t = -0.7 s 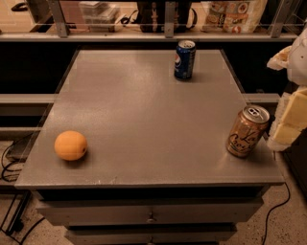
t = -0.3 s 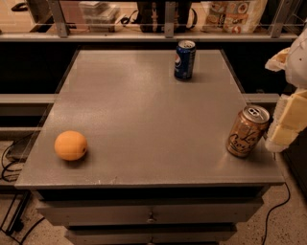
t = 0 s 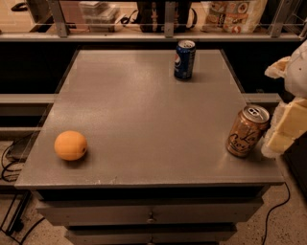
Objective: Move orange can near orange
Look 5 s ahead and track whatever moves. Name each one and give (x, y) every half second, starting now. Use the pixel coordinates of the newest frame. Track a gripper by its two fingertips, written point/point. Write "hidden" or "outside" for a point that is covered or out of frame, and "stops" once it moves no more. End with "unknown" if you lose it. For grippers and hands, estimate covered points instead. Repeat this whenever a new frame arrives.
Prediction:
orange LaCroix can: (248, 131) (248, 131) (248, 131) (244, 129) (232, 121) (188, 102) (165, 97) (149, 102) (127, 111) (117, 119) (112, 124)
robot gripper: (268, 152)/(267, 73) (263, 155)/(266, 81) (254, 148)/(257, 96) (244, 137)/(245, 106) (233, 128)/(233, 100) (189, 108)/(190, 79) (166, 104)/(166, 74) (150, 109)/(150, 78) (128, 118)/(127, 87) (118, 127)/(117, 96) (112, 132)/(110, 101)

